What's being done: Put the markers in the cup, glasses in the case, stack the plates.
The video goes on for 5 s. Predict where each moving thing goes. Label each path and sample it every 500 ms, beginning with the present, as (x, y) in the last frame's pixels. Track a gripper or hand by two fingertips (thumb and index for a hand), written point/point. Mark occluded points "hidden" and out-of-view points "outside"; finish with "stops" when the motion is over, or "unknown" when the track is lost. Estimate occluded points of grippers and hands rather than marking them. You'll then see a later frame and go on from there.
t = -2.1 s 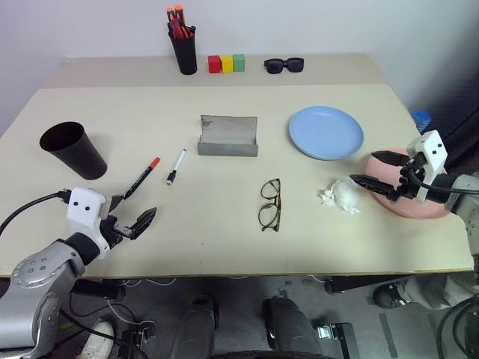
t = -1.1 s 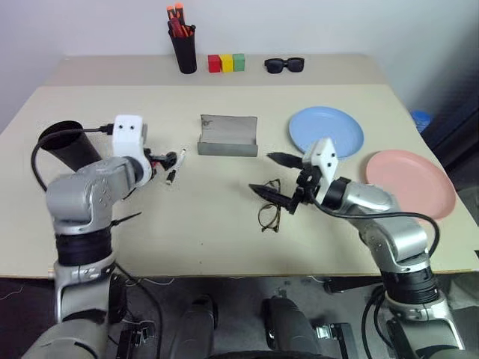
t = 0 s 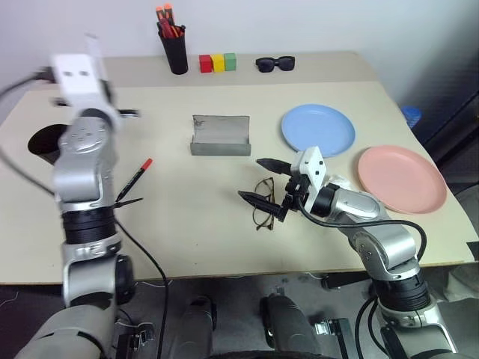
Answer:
white marker with black cap: (97, 63) (26, 73) hidden hidden hidden hidden hidden hidden hidden hidden hidden
black marker with red cap: (134, 180) (143, 176) (140, 178) (135, 179) (119, 165) (38, 92) (34, 97) (32, 134) (33, 133) (42, 132) (49, 150)
blue plate: (318, 130) (328, 134) (324, 133) (320, 132) stops
left gripper: (97, 78)/(106, 79) (27, 99)/(47, 95) (41, 128)/(85, 120) (113, 151)/(145, 151) (115, 168)/(128, 168) (37, 99)/(45, 97) (15, 96)/(36, 92) (6, 103)/(55, 94) (6, 103)/(49, 98) (1, 108)/(37, 109) (5, 106)/(50, 117)
right gripper: (237, 191)/(255, 161) (226, 143)/(249, 111) (225, 156)/(247, 123) (242, 191)/(258, 156) (243, 204)/(255, 167) (219, 179)/(238, 140) (213, 176)/(232, 138) (218, 175)/(238, 137) (221, 176)/(241, 139) stops
human hand: outside outside outside outside outside outside outside outside outside (478, 99)/(475, 102) (478, 120)/(475, 124)

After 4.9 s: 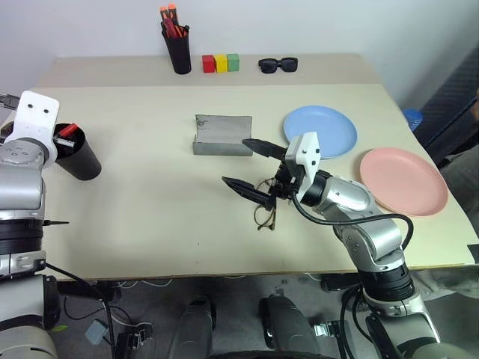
black marker with red cap: (50, 141) (42, 184) (44, 191) (46, 190) (46, 191) hidden hidden (10, 88) (75, 122) hidden (67, 141)
blue plate: (320, 132) (320, 132) (320, 132) (320, 132) (320, 132) (322, 132) (325, 133) (325, 133) (325, 133) (329, 135) (320, 132)
left gripper: (6, 106)/(51, 117) (1, 103)/(46, 113) (0, 101)/(8, 106) (3, 171)/(31, 171) (26, 191)/(56, 191) (24, 158)/(33, 157) (0, 97)/(0, 95) (13, 99)/(19, 98) (9, 114)/(56, 103) (45, 84)/(93, 79) (199, 139)/(216, 155)
right gripper: (222, 177)/(242, 141) (222, 178)/(241, 141) (221, 177)/(240, 140) (222, 178)/(241, 142) (223, 179)/(242, 142) (224, 173)/(244, 137) (225, 162)/(246, 128) (231, 155)/(252, 121) (231, 156)/(252, 123) (234, 159)/(254, 125) (275, 194)/(287, 156)
human hand: (478, 117)/(476, 121) (476, 132)/(470, 138) (450, 116)/(443, 122) (431, 109)/(425, 115) (438, 107)/(431, 113) outside outside outside outside outside outside

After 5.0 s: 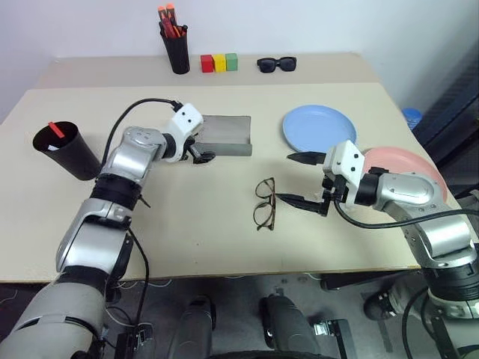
grey glasses case: (222, 137) (221, 139) (207, 160) (202, 175) (195, 177) (195, 177) (194, 177) (199, 177) (207, 177) (203, 177) (207, 191)
tortoiseshell eyeglasses: (266, 204) (266, 204) (266, 204) (266, 204) (263, 203) (249, 185) (223, 164) (213, 173) (210, 179) (206, 180) hidden
left gripper: (199, 139)/(216, 155) (211, 150)/(218, 157) (194, 174)/(199, 180) (199, 179)/(198, 205) (177, 192)/(183, 220) (153, 202)/(168, 224) (144, 195)/(162, 211) (145, 176)/(158, 185) (155, 145)/(162, 148) (195, 143)/(202, 147) (201, 171)/(204, 177)
right gripper: (275, 194)/(287, 156) (285, 199)/(300, 161) (274, 204)/(290, 174) (259, 199)/(279, 191) (261, 198)/(267, 196) (249, 182)/(253, 179) (222, 157)/(224, 150) (211, 153)/(210, 137) (210, 152)/(207, 127) (274, 209)/(280, 186) (300, 165)/(312, 147)
human hand: outside outside (462, 120)/(456, 125) (449, 113)/(443, 118) (438, 110)/(432, 115) (430, 109)/(424, 114) (425, 108)/(419, 113) (430, 110)/(423, 115) (439, 114)/(432, 119) stops

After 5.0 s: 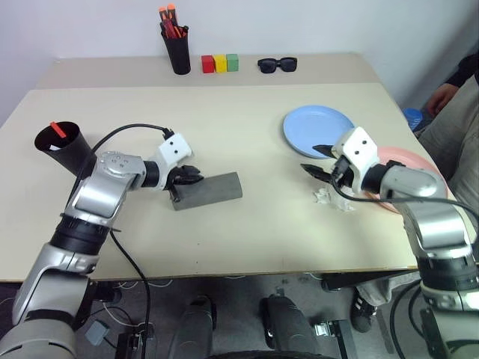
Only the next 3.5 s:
black marker with red cap: (67, 142) (67, 142) (75, 140) stops
blue plate: (319, 131) (319, 131) (366, 108) (400, 150) (411, 177) stops
crumpled white tissue: (335, 194) (335, 194) (340, 195) (341, 196) (340, 195) (366, 177) (397, 171) (401, 171)
left gripper: (201, 171)/(204, 177) (210, 163)/(215, 170) (256, 193)/(260, 202) (267, 200)/(271, 209) (265, 198)/(269, 207) (237, 194)/(240, 202) (167, 194)/(173, 199) (112, 197)/(120, 199)
right gripper: (300, 165)/(312, 147) (318, 158)/(321, 150) (356, 143)/(361, 135) (358, 180)/(370, 169) (329, 200)/(350, 187) (359, 178)/(372, 170) (350, 174)/(365, 159) (309, 174)/(325, 152)
human hand: (436, 111)/(430, 116) (436, 109)/(430, 114) (447, 111)/(440, 116) stops

